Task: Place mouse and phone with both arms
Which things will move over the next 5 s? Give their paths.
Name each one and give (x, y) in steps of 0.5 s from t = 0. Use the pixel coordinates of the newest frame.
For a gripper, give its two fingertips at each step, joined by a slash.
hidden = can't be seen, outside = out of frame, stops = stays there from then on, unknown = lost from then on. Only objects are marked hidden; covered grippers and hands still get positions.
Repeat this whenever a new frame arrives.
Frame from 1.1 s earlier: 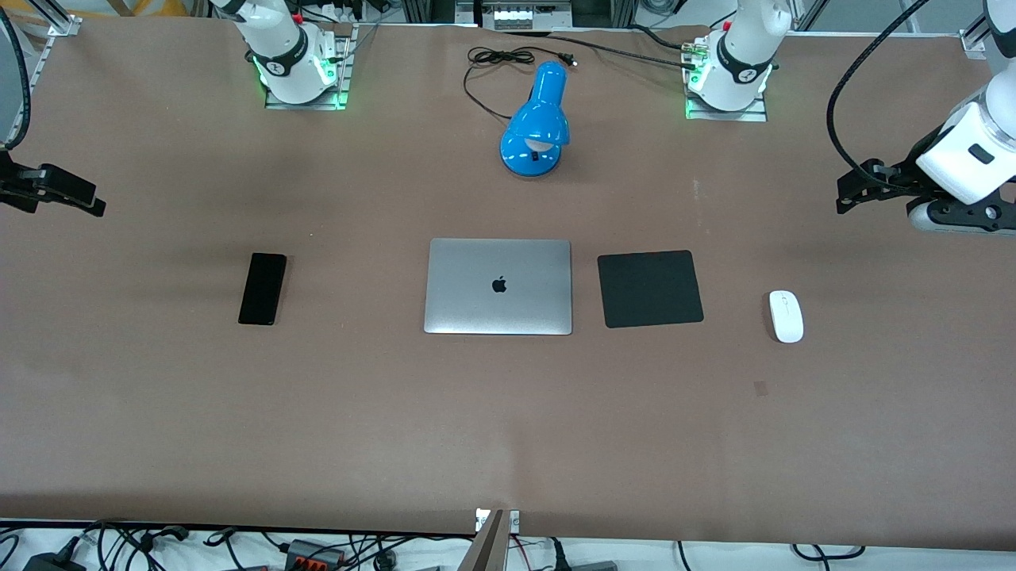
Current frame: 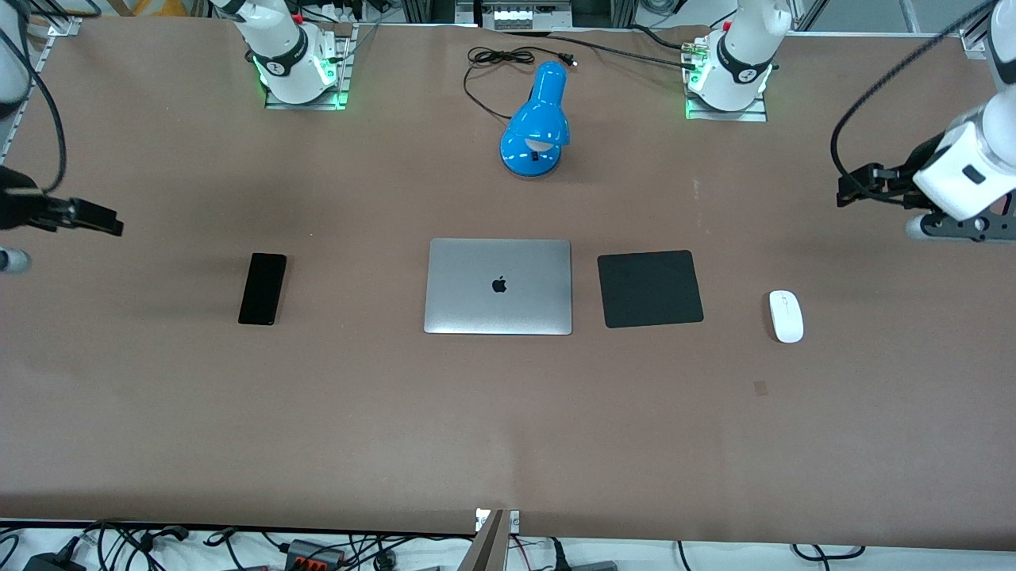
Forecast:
black phone: (264, 289) (264, 289) (264, 289) (264, 289) (264, 289) (264, 289) (264, 289) (265, 289) (266, 288) (286, 290) (352, 291)
robot's left gripper: (840, 202)/(901, 204) (840, 260)/(895, 261) (809, 321)/(857, 321) (777, 328)/(819, 328) (767, 322)/(804, 322) (772, 323)/(799, 323) (726, 297)/(755, 298) (657, 299)/(685, 298) (639, 295)/(666, 294) (638, 289)/(664, 288) (633, 288)/(673, 286)
robot's right gripper: (61, 226)/(118, 230) (146, 281)/(191, 289) (228, 296)/(267, 304) (242, 288)/(280, 296) (249, 286)/(286, 293) (249, 286)/(286, 293) (250, 285)/(286, 292) (251, 284)/(288, 291) (249, 283)/(286, 291) (265, 287)/(295, 293) (356, 291)/(389, 290)

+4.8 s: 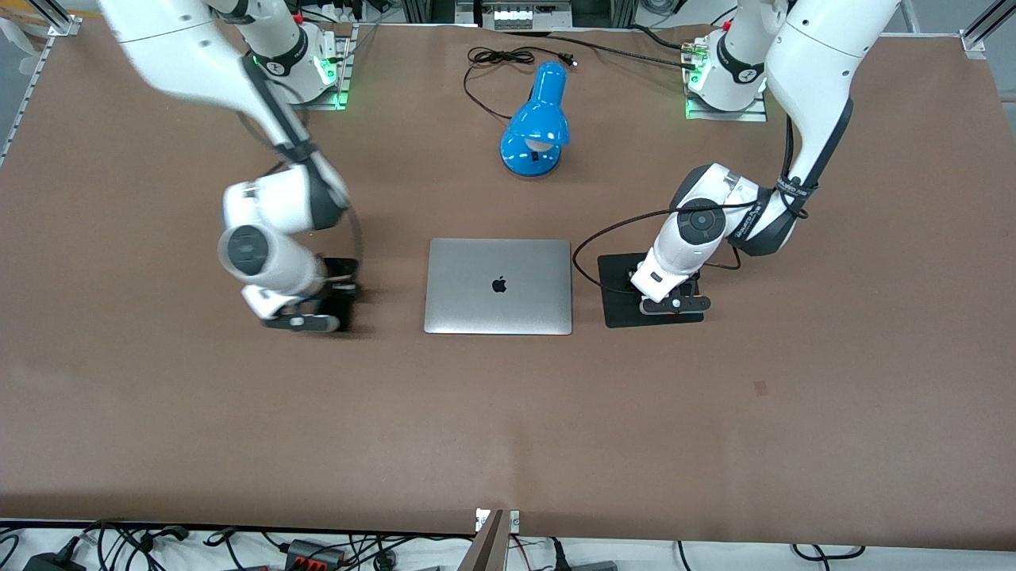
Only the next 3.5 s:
black phone: (336, 293) (378, 287) stops
robot's left gripper: (635, 288)/(668, 286) (640, 298)/(683, 295) (694, 292)/(747, 292) (778, 259)/(839, 268) (835, 209)/(901, 214) (839, 196)/(904, 201) stops
robot's right gripper: (324, 294)/(357, 296) (362, 288)/(395, 288) (361, 296)/(400, 301) (255, 277)/(299, 292) (107, 226)/(154, 244) (21, 218)/(73, 233) (30, 197)/(88, 209) (34, 200)/(96, 211)

